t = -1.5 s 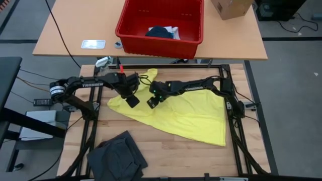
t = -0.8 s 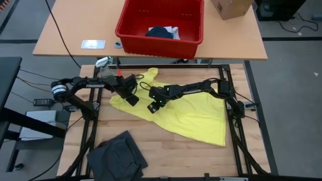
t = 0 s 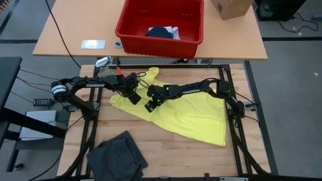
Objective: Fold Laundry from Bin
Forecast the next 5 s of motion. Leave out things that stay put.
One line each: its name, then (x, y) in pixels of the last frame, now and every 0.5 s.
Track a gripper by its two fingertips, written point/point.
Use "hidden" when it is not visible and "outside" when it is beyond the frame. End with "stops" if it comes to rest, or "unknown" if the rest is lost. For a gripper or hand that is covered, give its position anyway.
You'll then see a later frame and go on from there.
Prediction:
yellow t-shirt: (178, 108) (178, 108) (178, 108) (178, 108) (177, 108) (177, 109) (176, 113) (176, 118) stops
robot's left gripper: (133, 95)/(135, 96) (133, 95)/(135, 97) (134, 98)/(135, 100) (133, 98)/(134, 100) (132, 98)/(134, 100) (132, 98)/(134, 100) (128, 103)/(129, 104) (127, 124)/(129, 125) (145, 88)/(148, 91) (149, 85)/(152, 87) (140, 78)/(140, 78)
robot's right gripper: (148, 107)/(150, 105) (148, 108)/(149, 107) (145, 114)/(146, 109) (145, 108)/(146, 105) (147, 109)/(148, 109) (147, 120)/(148, 118) (157, 114)/(158, 112) (168, 128)/(168, 126) (169, 100)/(170, 99) (174, 95)/(175, 94) (183, 93)/(185, 92)

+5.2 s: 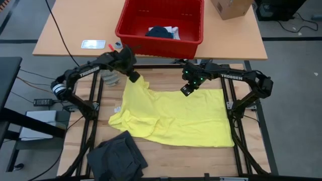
yellow t-shirt: (173, 115) (173, 115) (173, 116) (173, 116) (173, 115) (173, 115) (171, 109) (168, 103) (168, 112) stops
robot's left gripper: (133, 72)/(133, 72) (131, 79)/(133, 81) (140, 79)/(144, 82) (140, 83)/(140, 84) (144, 75)/(144, 75) (139, 77)/(139, 77) (139, 70)/(140, 70) (131, 73)/(131, 73) (136, 98)/(136, 98) (129, 108)/(130, 109) (128, 102)/(130, 106)
robot's right gripper: (186, 92)/(188, 91) (194, 97)/(197, 95) (198, 99)/(201, 98) (202, 96)/(204, 94) (209, 91)/(212, 89) (206, 93)/(209, 91) (206, 82)/(206, 82) (213, 80)/(213, 80) (215, 108)/(215, 108) (214, 121)/(215, 120) (192, 114)/(195, 112)

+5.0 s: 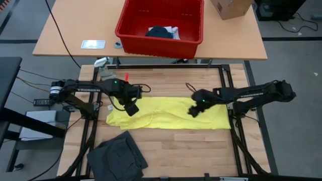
robot's left gripper: (127, 102)/(130, 106) (125, 110)/(127, 114) (132, 116)/(132, 122) (135, 119)/(135, 120) (134, 114)/(134, 114) (130, 113)/(130, 113) (129, 113)/(129, 113) (129, 113)/(129, 113) (129, 112)/(129, 112) (127, 111)/(127, 111) (123, 106)/(123, 106)
robot's right gripper: (188, 114)/(191, 112) (158, 114)/(159, 109) (151, 112)/(152, 108) (151, 112)/(152, 108) (146, 107)/(147, 102) (143, 109)/(143, 103) (142, 108)/(142, 102) (140, 108)/(140, 101) (141, 107)/(141, 107) (154, 110)/(154, 110) (150, 108)/(150, 107)

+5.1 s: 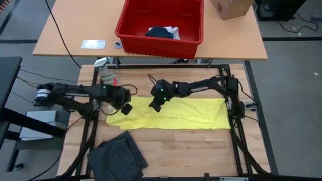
yellow t-shirt: (169, 113) (170, 112) (171, 112) (172, 111) (170, 113) (169, 115) (168, 119) (168, 128) stops
robot's left gripper: (122, 105)/(122, 105) (119, 98)/(122, 99) (125, 113)/(128, 115) (135, 102)/(137, 104) (135, 87)/(138, 89) (144, 100)/(145, 103) (172, 122)/(174, 124) (178, 152)/(180, 156) (171, 168)/(172, 173) (171, 176)/outside (176, 173)/(175, 179)
robot's right gripper: (150, 106)/(150, 106) (149, 99)/(151, 97) (152, 107)/(153, 106) (184, 105)/(184, 104) (197, 122)/(197, 122) (172, 134)/(172, 134) (202, 137)/(202, 137) (196, 161)/(196, 160) (194, 163)/(191, 157) (199, 172)/(198, 171) outside

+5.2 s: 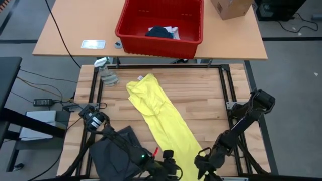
yellow t-shirt: (169, 130) (169, 130) (169, 130) (171, 132) (170, 130) (167, 124) stops
robot's left gripper: (179, 170)/(178, 178) (180, 174)/outside (182, 166)/(180, 175) (183, 164)/(182, 172) (176, 147)/(178, 156) (165, 137)/(168, 143) (156, 134)/(159, 141) (152, 136)/(156, 142) (147, 144)/(151, 150) (150, 143)/(154, 148) (153, 139)/(158, 145)
robot's right gripper: outside (221, 180)/(215, 174) (209, 169)/(205, 163) (208, 170)/(208, 170) (190, 157)/(190, 156) (185, 128)/(185, 127) (190, 136)/(189, 135) (186, 147)/(186, 147) (175, 115)/(175, 115) (186, 140)/(186, 140) (171, 140)/(171, 140)

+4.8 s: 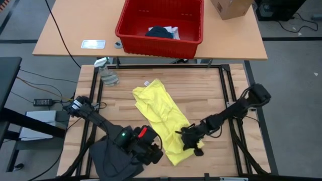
yellow t-shirt: (167, 123) (167, 123) (167, 123) (167, 123) (167, 123) (168, 123) (168, 123) (172, 127) (169, 120) (167, 116) (167, 116)
robot's left gripper: (154, 141)/(159, 146) (152, 139)/(156, 144) (173, 153)/(175, 161) (179, 149)/(181, 155) (164, 133)/(167, 139) (180, 156)/(181, 164) (179, 156)/(179, 163) (180, 166)/(180, 166) (164, 134)/(164, 134) (158, 119)/(160, 122) (163, 132)/(165, 138)
robot's right gripper: (183, 150)/(183, 150) (168, 124)/(168, 124) (188, 144)/(187, 143) (193, 147)/(192, 145) (199, 148)/(198, 145) (200, 152)/(196, 145) (198, 150)/(196, 147) (203, 158)/(203, 157) (185, 129)/(185, 128) (181, 118)/(181, 114) (187, 131)/(185, 124)

